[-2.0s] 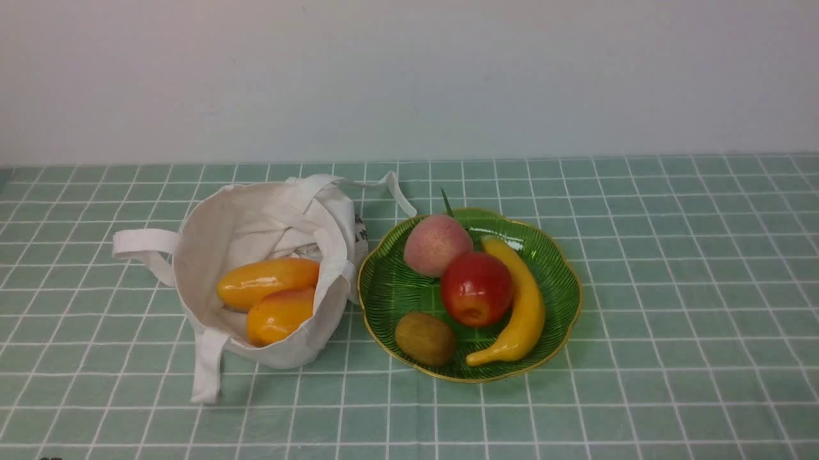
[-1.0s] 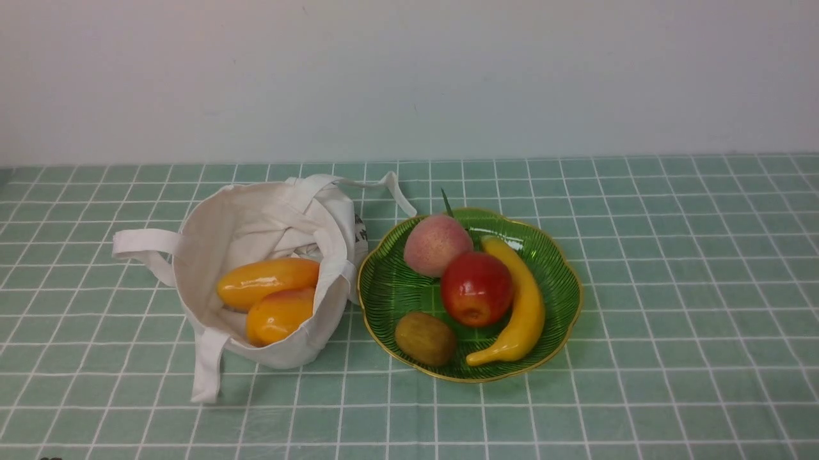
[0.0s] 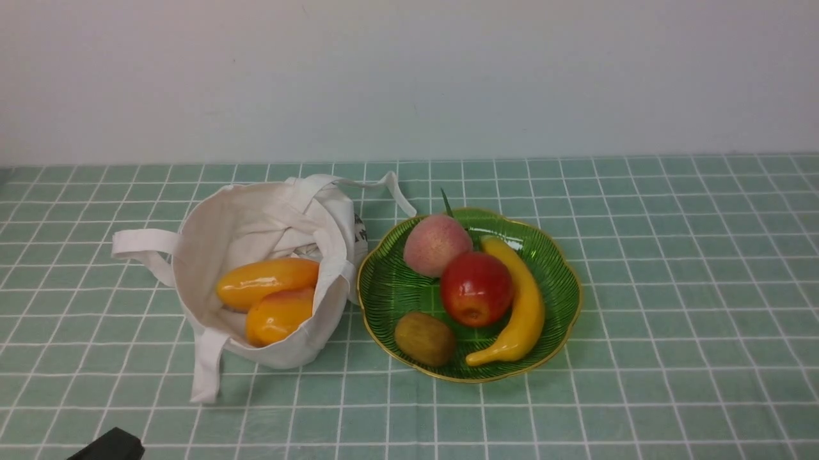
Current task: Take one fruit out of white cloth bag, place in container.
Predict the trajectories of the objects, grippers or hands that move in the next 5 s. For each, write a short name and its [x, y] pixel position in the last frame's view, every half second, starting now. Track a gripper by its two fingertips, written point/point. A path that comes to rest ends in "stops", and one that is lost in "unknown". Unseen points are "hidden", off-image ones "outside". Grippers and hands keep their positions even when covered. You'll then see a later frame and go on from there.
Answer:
orange-red pear: [282, 317] [282, 317] [282, 317] [282, 317] [282, 317] [285, 316] [294, 314] [350, 294] [405, 274] [441, 281] [434, 298]
red apple: [476, 289] [476, 289] [476, 289] [476, 289] [476, 289] [476, 289] [476, 289] [476, 289] [476, 289] [478, 286] [486, 271]
robot's left gripper: [127, 438]/[127, 438] [205, 427]/[205, 427] [198, 351]/[198, 351] [268, 285]/[282, 288] [262, 295]/[313, 306] [270, 300]/[319, 310] [265, 303]/[315, 315] [219, 189]/[277, 205] [321, 203]/[378, 212] [418, 248]/[471, 262] [415, 264]/[465, 279]

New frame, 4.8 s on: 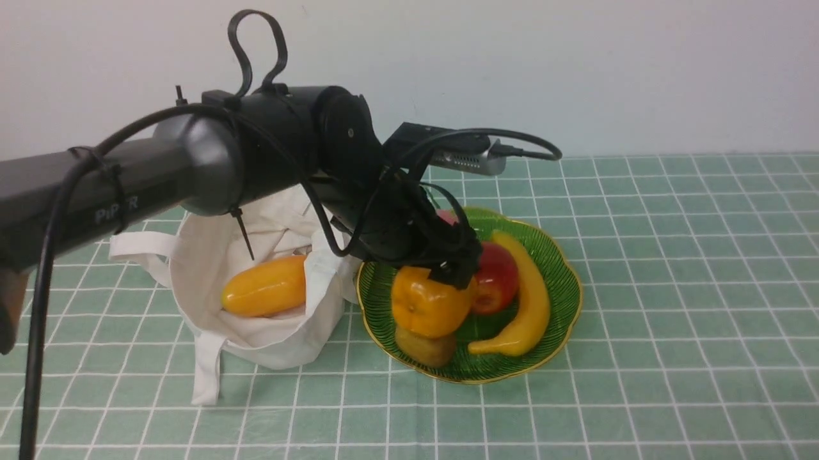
orange-red pear: [433, 299] [435, 296] [434, 287] [421, 289] [408, 290] stops
robot's left gripper: [413, 265]/[463, 281] [417, 263]/[467, 278] [413, 244]/[469, 264] [420, 178]/[471, 195] [455, 112]/[468, 116] outside [65, 155]/[65, 155] [14, 266]/[14, 266] [61, 297]/[61, 297] [114, 375]/[114, 375] [58, 423]/[58, 423]

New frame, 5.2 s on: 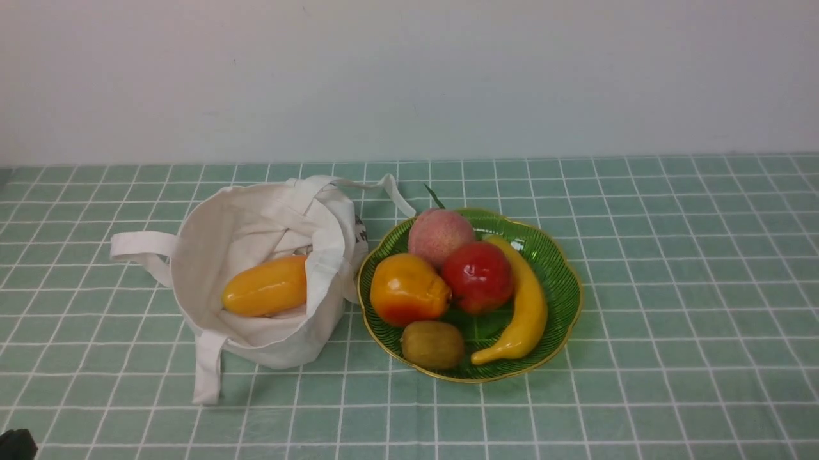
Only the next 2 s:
robot's left gripper: [28, 440]/[28, 440] outside stops

